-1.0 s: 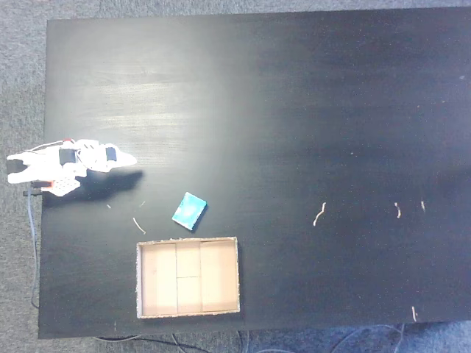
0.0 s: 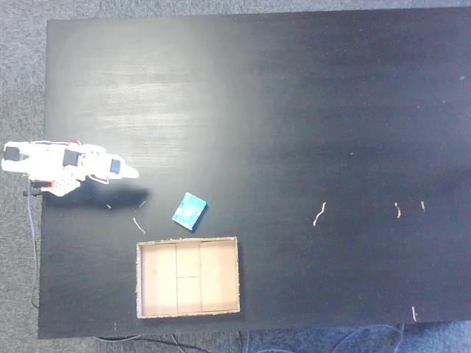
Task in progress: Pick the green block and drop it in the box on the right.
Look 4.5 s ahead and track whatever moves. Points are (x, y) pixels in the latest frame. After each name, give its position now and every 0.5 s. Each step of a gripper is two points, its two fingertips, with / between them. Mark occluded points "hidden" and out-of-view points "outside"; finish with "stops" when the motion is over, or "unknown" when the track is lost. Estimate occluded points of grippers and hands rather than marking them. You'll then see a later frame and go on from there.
blue-green block: (190, 211) (190, 211) (189, 210) (182, 205) (174, 209) (182, 261) (184, 278) stops
gripper: (140, 170)/(140, 170) (172, 210)/(162, 226) (174, 209)/(158, 235) (177, 209)/(173, 216) (167, 207)/(164, 213) (168, 273)/(157, 282) (158, 190)/(157, 190) (137, 153)/(137, 153) stops

